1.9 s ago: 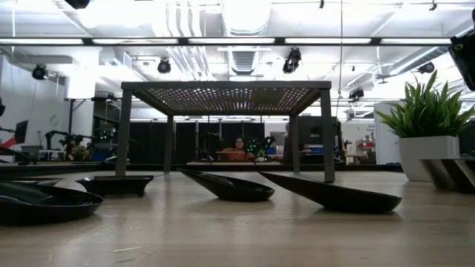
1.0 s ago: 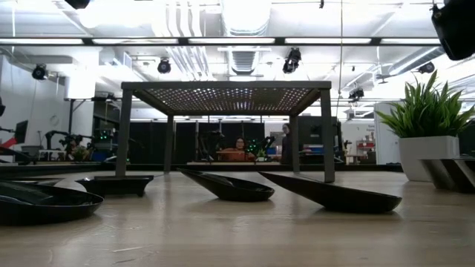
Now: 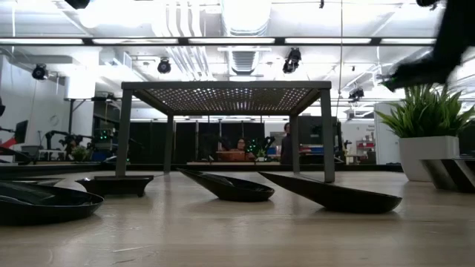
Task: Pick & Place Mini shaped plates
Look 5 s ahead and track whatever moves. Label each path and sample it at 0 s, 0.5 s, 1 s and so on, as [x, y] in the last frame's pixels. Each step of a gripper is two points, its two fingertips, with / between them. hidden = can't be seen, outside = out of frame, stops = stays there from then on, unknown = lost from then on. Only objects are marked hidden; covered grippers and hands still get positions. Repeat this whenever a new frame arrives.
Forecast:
flat black mini plate: [412, 76] [336, 24] [292, 33] [273, 62] [266, 81] [266, 88] [266, 90] stops
robot's right gripper: [437, 55]/[437, 55] [354, 18]/[355, 18] [307, 29]/[307, 29] [282, 59]/[282, 59] [275, 78]/[275, 78] [275, 81]/[275, 81] [273, 79]/[276, 83] [273, 53]/[278, 63] [272, 35]/[276, 46] outside outside

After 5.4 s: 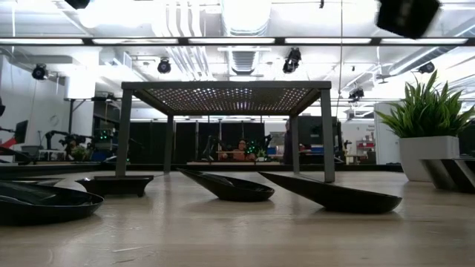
glossy black angular dish: [453, 175] [453, 175] [453, 175] [453, 175] [453, 171] [458, 173] [445, 142] [360, 53] [271, 15] [230, 34] [223, 67]
robot's right gripper: outside [428, 57]/[428, 62] outside outside outside outside outside outside outside [219, 19]/[219, 19] [213, 58]/[213, 58]

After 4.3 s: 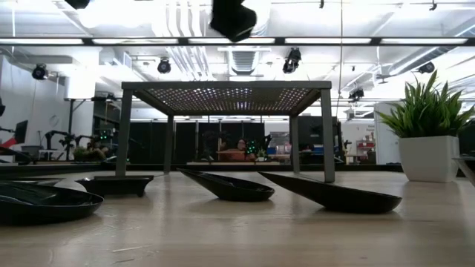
glossy black angular dish: [232, 22] [226, 54] [220, 86] [220, 89] [220, 91] stops
robot's right gripper: [236, 2]/[236, 2] [213, 45]/[213, 45] [221, 79]/[221, 79] [220, 80]/[220, 80] [220, 78]/[221, 76] [236, 38]/[237, 38] outside outside/[382, 5] outside/[463, 74] outside outside

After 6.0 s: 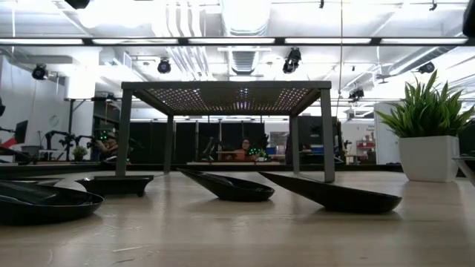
black mini bowl: [469, 172] [469, 172] [470, 172] [470, 171] [471, 171] [464, 159] [457, 147] [443, 120] [390, 67] [256, 14] [241, 34]
robot's right gripper: outside outside outside outside outside outside outside outside [394, 13]/[394, 13] outside [208, 4]/[208, 4]

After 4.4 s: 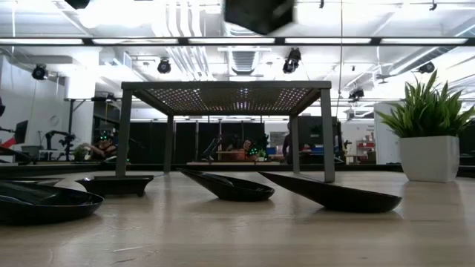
black mini bowl: [259, 10] [244, 30] [230, 50] [215, 70] [216, 72] [217, 73] hidden hidden hidden hidden hidden
robot's right gripper: outside outside [212, 40]/[212, 40] [211, 64]/[211, 64] [213, 68]/[213, 68] [213, 69]/[213, 68] [207, 55]/[208, 53] [199, 24]/[199, 25] outside [115, 29]/[118, 32] [111, 92]/[118, 93]

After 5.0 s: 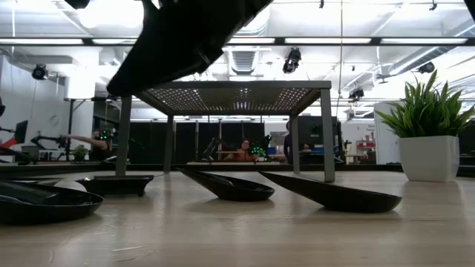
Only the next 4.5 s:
black footed square dish: [115, 185] [115, 185] [115, 185] [115, 185] [115, 185] [122, 185] [137, 147] [195, 58] [251, 38] [262, 70]
robot's right gripper: [111, 92]/[118, 93] [94, 130]/[104, 128] [91, 171]/[100, 165] [95, 181]/[102, 175] [102, 187]/[108, 182] [114, 186]/[114, 186] [112, 135]/[112, 135] [187, 40]/[187, 40] [254, 36]/[254, 36] [260, 71]/[260, 71]

